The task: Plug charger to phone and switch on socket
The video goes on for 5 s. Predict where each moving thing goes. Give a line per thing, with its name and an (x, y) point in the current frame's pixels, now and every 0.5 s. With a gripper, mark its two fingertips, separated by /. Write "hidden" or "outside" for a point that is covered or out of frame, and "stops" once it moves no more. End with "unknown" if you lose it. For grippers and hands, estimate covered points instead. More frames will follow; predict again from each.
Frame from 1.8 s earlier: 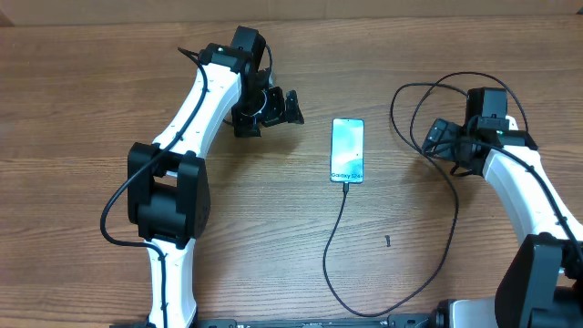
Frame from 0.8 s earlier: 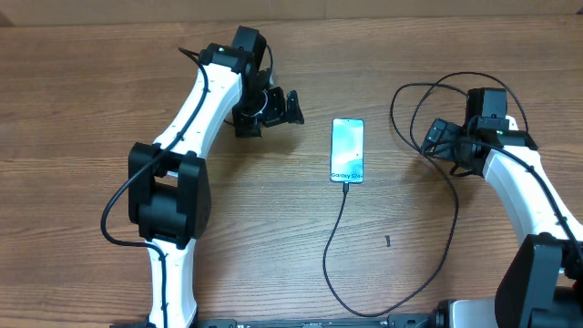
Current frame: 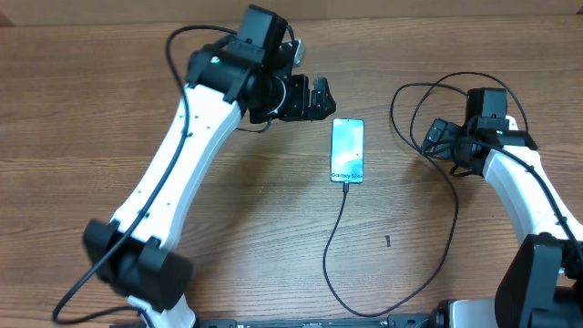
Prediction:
robot's left gripper: (284, 111)/(329, 107) (244, 117)/(296, 118) (221, 156)/(268, 156) (209, 135)/(255, 135) (209, 141)/(252, 145) (212, 164)/(253, 169) (212, 170)/(252, 174) (198, 175)/(239, 177) (195, 188)/(235, 190) (181, 198)/(223, 198) (171, 192)/(219, 196)

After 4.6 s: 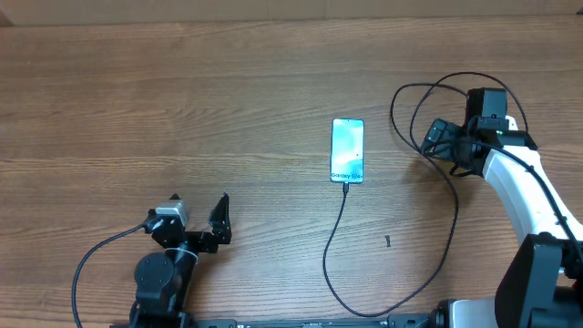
robot's right gripper: (431, 139)/(470, 158) (431, 139)/(470, 158) (431, 139)/(470, 158) (431, 139)/(470, 158) (431, 139)/(471, 158) (448, 117)/(491, 139) (449, 122)/(492, 143) (437, 156)/(479, 176) (423, 187)/(462, 206) (420, 190)/(458, 207) (399, 176)/(437, 177)

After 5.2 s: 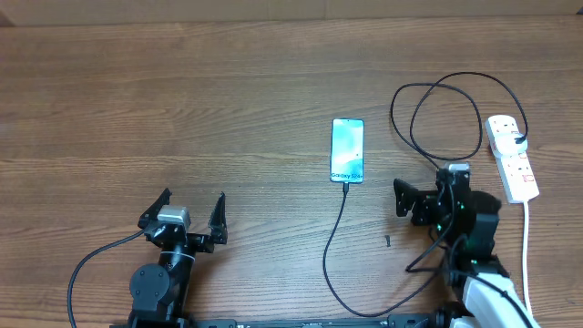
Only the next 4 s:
robot's right gripper: (397, 182)/(435, 181) (396, 194)/(434, 191) (398, 203)/(438, 202) (402, 198)/(444, 196) (405, 190)/(449, 182) stops

